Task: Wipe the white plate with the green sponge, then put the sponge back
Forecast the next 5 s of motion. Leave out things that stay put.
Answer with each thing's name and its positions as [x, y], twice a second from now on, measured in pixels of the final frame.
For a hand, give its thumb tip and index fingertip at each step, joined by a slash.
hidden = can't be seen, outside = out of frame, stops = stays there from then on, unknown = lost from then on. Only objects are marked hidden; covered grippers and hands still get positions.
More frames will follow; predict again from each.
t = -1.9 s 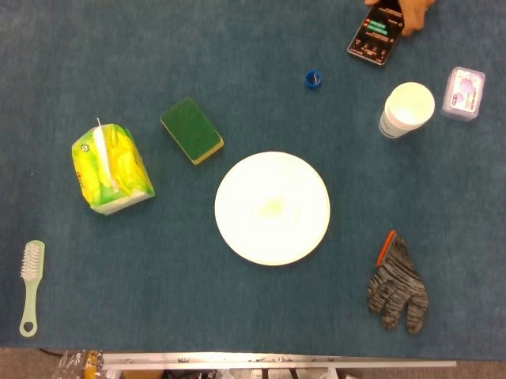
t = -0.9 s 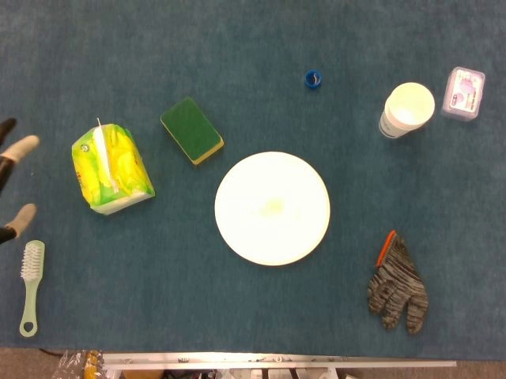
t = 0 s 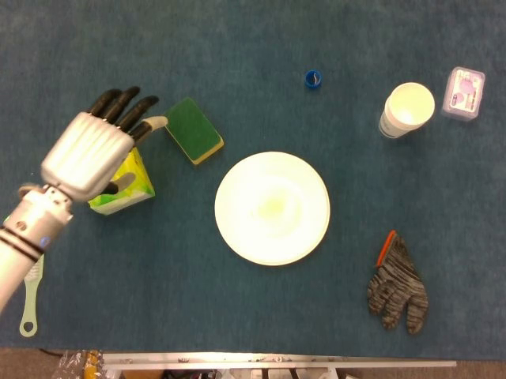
green and yellow sponge: [192, 131] [192, 131] [192, 131] [192, 131] [192, 131] [192, 131] [192, 130] [197, 136] [206, 167] [232, 217] [255, 239]
left robot hand: [133, 176]/[165, 121] [154, 163]/[190, 115] [164, 154]/[202, 110] [171, 147]/[207, 106] [174, 143]/[208, 110] [177, 142]/[211, 110] [178, 141]/[210, 107] [180, 147]/[212, 110] [187, 178]/[221, 139] [211, 227]/[250, 191] [233, 247]/[274, 214]

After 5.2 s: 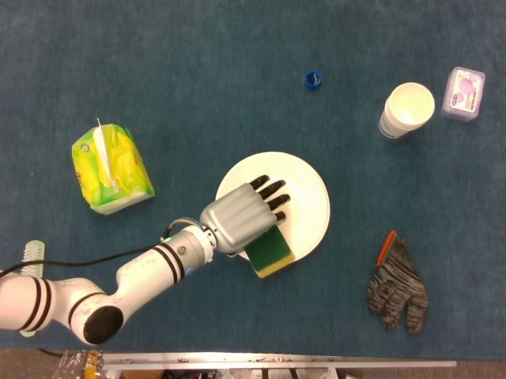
green and yellow sponge: [262, 242] [273, 245] [268, 228] [259, 213] [270, 229] [277, 223] [269, 191] [264, 170] [264, 165] [260, 165] [259, 181]
white plate: [272, 208] [272, 208] [272, 207] [269, 198] [268, 197] [268, 193] [264, 178] [258, 164] stops
left robot hand: [240, 249]/[281, 218] [251, 250]/[293, 220] [247, 235]/[287, 201] [239, 221]/[280, 188] [249, 235]/[291, 202] [257, 230]/[298, 197] [250, 201]/[290, 168] [244, 179]/[282, 144] [245, 173]/[281, 138] [241, 173]/[277, 138] [239, 189]/[277, 153]

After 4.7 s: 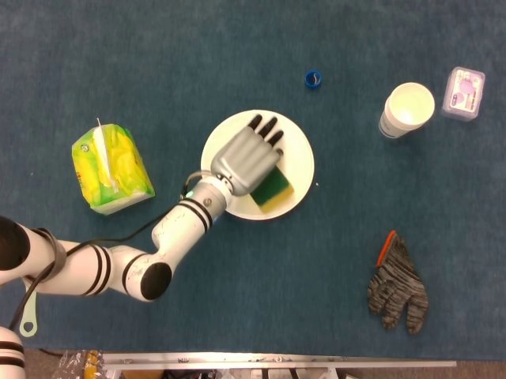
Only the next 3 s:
green and yellow sponge: [263, 181] [256, 181] [233, 171] [197, 144] [186, 127] stops
left robot hand: [243, 189]/[281, 153] [236, 190]/[274, 154] [214, 181]/[250, 143] [179, 154]/[210, 113] [161, 135]/[194, 78] [143, 125]/[169, 54] [94, 134]/[104, 53]

